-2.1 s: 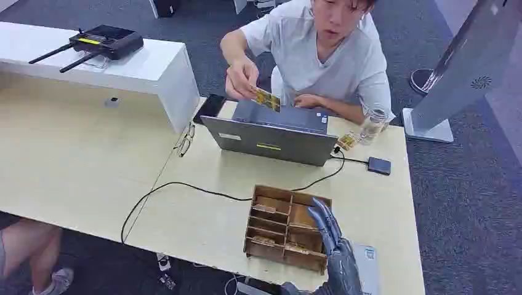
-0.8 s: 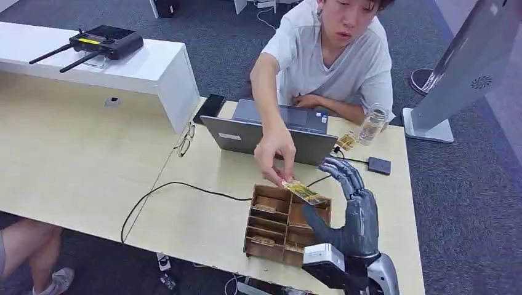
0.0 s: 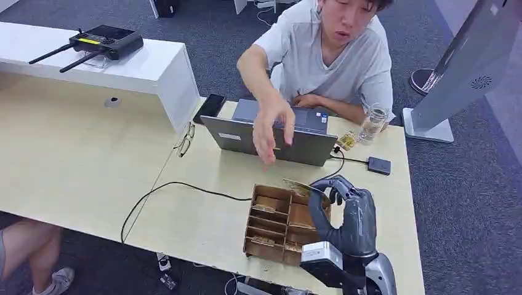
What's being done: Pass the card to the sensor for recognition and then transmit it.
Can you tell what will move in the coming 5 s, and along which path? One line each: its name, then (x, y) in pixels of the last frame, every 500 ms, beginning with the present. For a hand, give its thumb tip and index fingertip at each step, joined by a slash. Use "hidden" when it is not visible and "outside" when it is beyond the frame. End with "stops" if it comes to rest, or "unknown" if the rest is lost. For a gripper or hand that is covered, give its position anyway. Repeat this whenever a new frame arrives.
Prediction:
yellow and green printed card: (303, 188) (296, 198) (295, 215) (312, 226) (334, 227) (347, 237) (351, 249) (349, 257) (347, 263) (361, 267) (374, 272)
robot hand: (315, 192)/(311, 186) (315, 199)/(311, 190) (313, 215)/(309, 206) (330, 228)/(325, 217) (351, 231)/(347, 221) (363, 242)/(360, 232) (366, 255)/(363, 245) (364, 263)/(361, 254) (361, 270)/(359, 261) (375, 273)/(372, 264) (388, 278)/(384, 269)
human hand on the left: (290, 143)/(272, 161) (299, 74)/(295, 81) (287, 87)/(279, 97) (291, 87)/(281, 100) (294, 80)/(284, 95) (305, 78)/(299, 92) (316, 83)/(312, 96) (325, 89)/(321, 99) (333, 93)/(329, 102) stops

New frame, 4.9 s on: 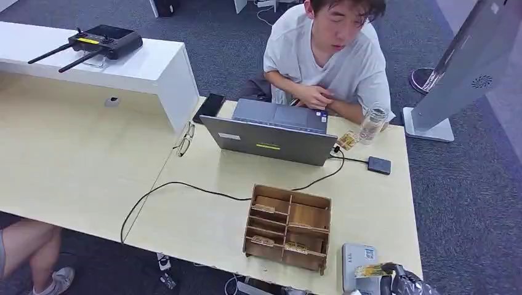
yellow and green printed card: (373, 271) (380, 276) (365, 284) (356, 283) (355, 280) (354, 277) (353, 275) (356, 274) (357, 272) (374, 239) (366, 217)
robot hand: (386, 276)/(382, 267) (395, 284)/(391, 275) (378, 288)/(376, 277) (367, 284)/(364, 275) (366, 283)/(364, 273) (366, 281)/(364, 271) (365, 279)/(364, 270) (369, 278)/(367, 269) (369, 274)/(365, 265) (387, 242)/(383, 230) (381, 222)/(378, 208)
human hand on the left: (333, 95)/(329, 103) (333, 95)/(329, 103) (333, 95)/(330, 103) (333, 95)/(330, 103) (333, 95)/(330, 103) (333, 95)/(330, 103) (333, 95)/(330, 103) (333, 95)/(330, 103) (333, 95)/(330, 103) (329, 87)/(325, 97) (333, 124)/(331, 140)

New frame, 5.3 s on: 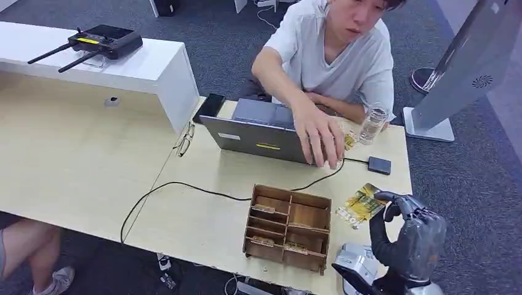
yellow and green printed card: (361, 205) (354, 198) (336, 145) (313, 97) (285, 86) (287, 99) (289, 99) (293, 97) (299, 90) stops
robot hand: (378, 210)/(375, 196) (371, 199)/(369, 183) (350, 194)/(375, 162) (327, 196)/(374, 149) (304, 218)/(343, 169) (286, 232)/(315, 181) (278, 247)/(298, 196) (281, 255)/(298, 205) (285, 262)/(302, 214) (291, 262)/(308, 215) (294, 255)/(299, 231)
human hand on the left: (336, 147)/(334, 166) (348, 195)/(357, 213) (328, 149)/(335, 166) (304, 101)/(307, 115) (281, 81)/(276, 87) (289, 95)/(280, 101) (296, 95)/(282, 100) (302, 91)/(284, 102) (308, 83)/(290, 98) (306, 90)/(290, 101) (308, 89)/(290, 100)
human hand on the right: (297, 96)/(295, 104) (297, 97)/(295, 104) (296, 97)/(294, 104) (294, 96)/(292, 104) (289, 95)/(287, 102) (287, 99)/(285, 103) (291, 101)/(289, 105) stops

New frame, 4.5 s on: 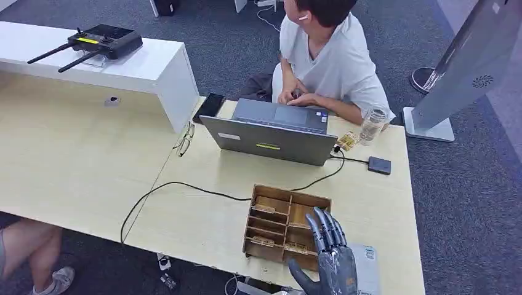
robot hand: (291, 262)/(308, 215) (294, 255)/(299, 231) (292, 260)/(296, 233) (294, 266)/(295, 241) (294, 271)/(297, 241) (295, 271)/(297, 245) (296, 271)/(297, 249) (294, 267)/(295, 246) (292, 266)/(291, 249) stops

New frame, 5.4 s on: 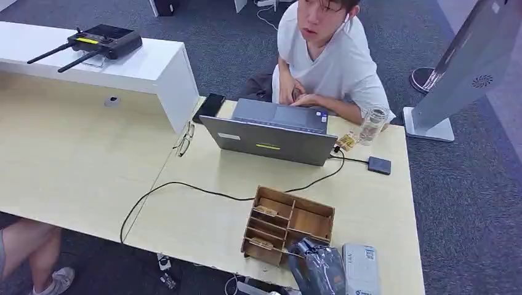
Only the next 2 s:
pale yellow patterned card: (292, 253) (300, 243) (308, 233) (313, 217) (311, 194)
robot hand: (291, 257)/(290, 249) (298, 250)/(296, 241) (307, 243)/(304, 234) (313, 225)/(311, 217) (311, 201)/(309, 193)
human hand on the left: (304, 92)/(290, 103) (294, 80)/(280, 94) (285, 81)/(273, 95) (297, 126)/(282, 146) (308, 166)/(293, 178)

